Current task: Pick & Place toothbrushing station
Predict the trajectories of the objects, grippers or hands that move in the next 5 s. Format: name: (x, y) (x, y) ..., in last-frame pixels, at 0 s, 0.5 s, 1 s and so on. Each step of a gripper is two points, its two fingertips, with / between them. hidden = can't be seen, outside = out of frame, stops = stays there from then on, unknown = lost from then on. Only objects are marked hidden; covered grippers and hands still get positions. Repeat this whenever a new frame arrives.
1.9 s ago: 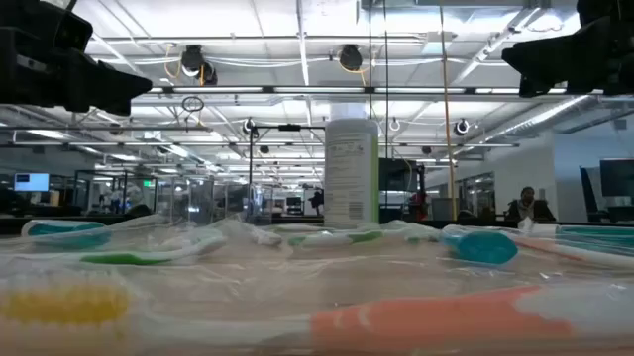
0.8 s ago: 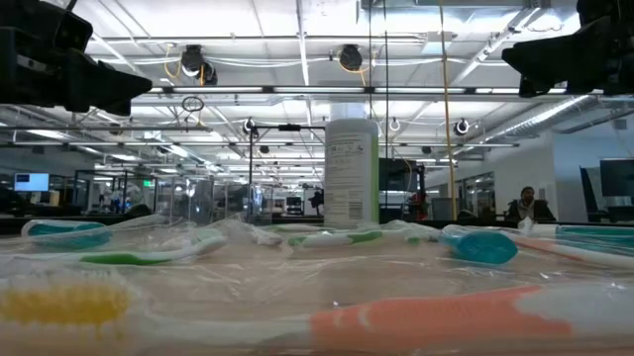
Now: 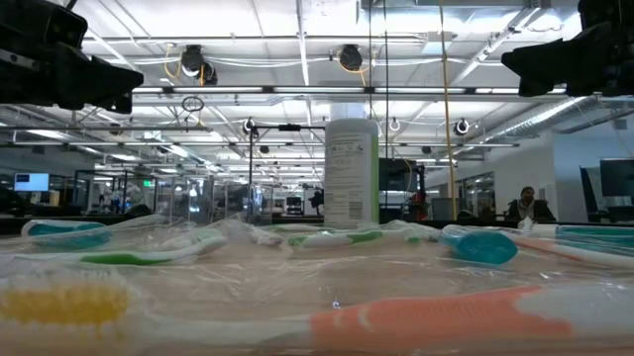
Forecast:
robot's left gripper: (143, 79)/(140, 77) (148, 74)/(145, 73) (149, 58)/(146, 56) (155, 28)/(152, 25) (197, 9)/(195, 5) (165, 17)/(164, 11) (50, 73)/(48, 67) outside outside (3, 66)/(22, 41) outside
robot's right gripper: (515, 64)/(506, 67) (516, 59)/(507, 62) (517, 14)/(509, 18) (487, 30)/(485, 34) (473, 35)/(473, 38) (468, 46)/(468, 48) (467, 48)/(468, 50) (466, 53)/(467, 54) (489, 4)/(492, 4) (486, 9)/(490, 6) (485, 9)/(488, 9)

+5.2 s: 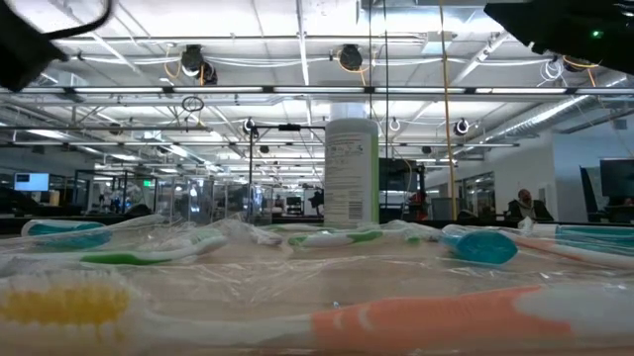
wrapped green and white toothbrush: hidden hidden hidden hidden (8, 124) (97, 117) (196, 81) (194, 118) (192, 155) (186, 168) (182, 171)
robot's left gripper: outside outside outside outside outside (145, 71)/(145, 71) (208, 50)/(208, 50) (207, 73)/(207, 73) (202, 123)/(202, 123) (188, 147)/(188, 147) (181, 150)/(184, 152)
robot's right gripper: (481, 15)/(483, 16) (477, 23)/(478, 26) (477, 23)/(478, 26) (477, 23)/(478, 26) (477, 23)/(478, 26) (475, 26)/(476, 30) (475, 26)/(475, 30) (477, 23)/(478, 26) (481, 15)/(482, 19) (461, 59)/(464, 61) (399, 85)/(402, 85)

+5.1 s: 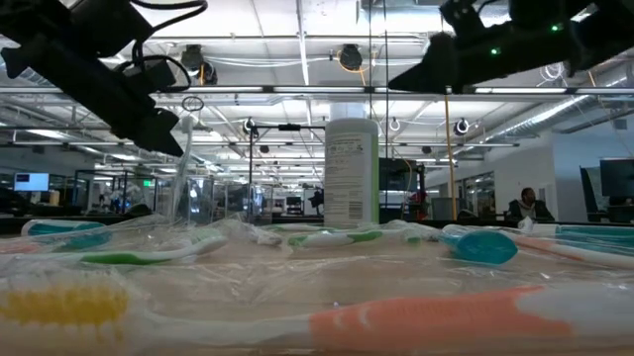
small teal mouthwash bottle: (67, 234) (67, 234) (67, 234) (67, 234) (82, 234) (101, 233) (120, 232) (121, 232) (159, 186) (220, 108) (220, 118)
robot's left gripper: (179, 150)/(183, 153) (158, 133)/(164, 136) (122, 162)/(118, 160) (95, 187)/(80, 184) (60, 234)/(40, 234) (83, 229)/(65, 231) (104, 224)/(75, 231) (98, 244)/(74, 251) (133, 205)/(120, 208) (210, 105)/(201, 116) (215, 106)/(206, 118)
robot's right gripper: (385, 82)/(388, 83) (343, 70)/(346, 74) (340, 78)/(344, 84) stops

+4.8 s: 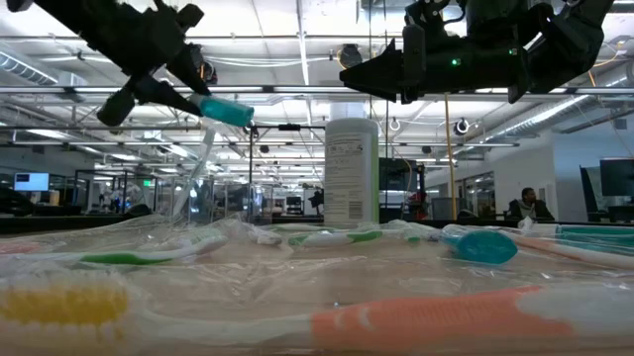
wrapped green and white toothbrush: (193, 176) (193, 176) (193, 176) (188, 179) (183, 183) stops
small teal mouthwash bottle: (222, 110) (216, 132) (227, 146) (219, 162) (210, 178) (202, 194) (214, 192) (221, 198) (227, 199) stops
robot's left gripper: (213, 101)/(205, 114) (214, 114)/(203, 123) (228, 128)/(217, 135) (221, 144)/(210, 148) (217, 158)/(205, 161) (215, 178)/(203, 180) (219, 174)/(206, 178) (227, 171)/(206, 180) (238, 156)/(216, 170) (245, 87)/(232, 109) (215, 10)/(216, 11)

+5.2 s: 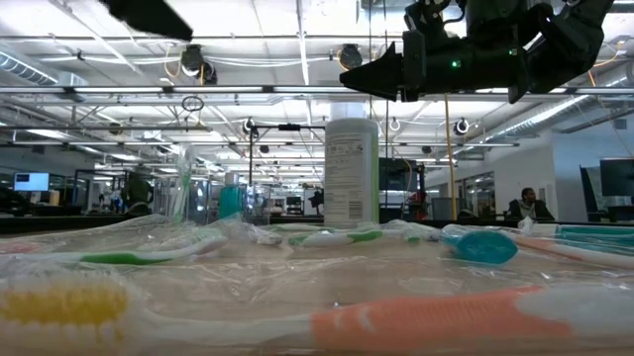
wrapped grey and white toothbrush: (398, 229) (398, 229) (398, 229) (398, 229) (398, 229) (391, 208) (363, 135) (335, 63) (272, 77) (250, 114) (250, 156)
robot's left gripper: (191, 44)/(192, 38) (174, 87)/(171, 82) (177, 85)/(175, 79) (178, 84)/(176, 78) (178, 83)/(177, 78) (178, 84)/(176, 78) (179, 83)/(176, 78) stops
robot's right gripper: (340, 79)/(345, 83) (353, 136)/(361, 143) (392, 195)/(404, 199) (400, 209)/(412, 212) (398, 228)/(407, 230) (397, 221)/(397, 221) (354, 135)/(354, 135) (322, 22)/(322, 22) (252, 43)/(252, 43) (235, 87)/(235, 87) (239, 124)/(239, 124)

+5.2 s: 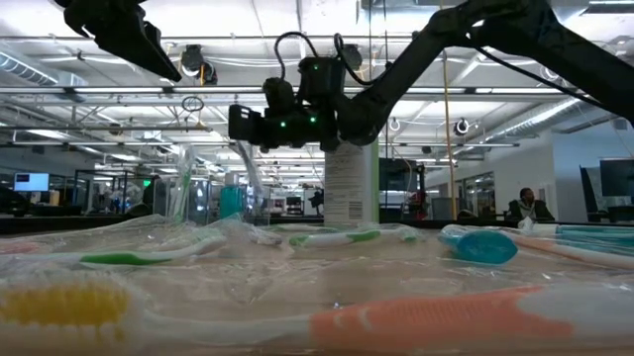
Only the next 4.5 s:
wrapped grey and white toothbrush: (251, 170) (243, 182) (250, 183) (240, 182) (231, 181) stops
robot's right gripper: (240, 133)/(240, 133) (231, 145)/(231, 145) (245, 146)/(249, 146) (244, 160)/(257, 158) (241, 155)/(253, 150) (297, 158)/(305, 153) (339, 174)/(343, 167) (375, 192)/(372, 191) (442, 169)/(444, 172) (516, 191)/(531, 198)

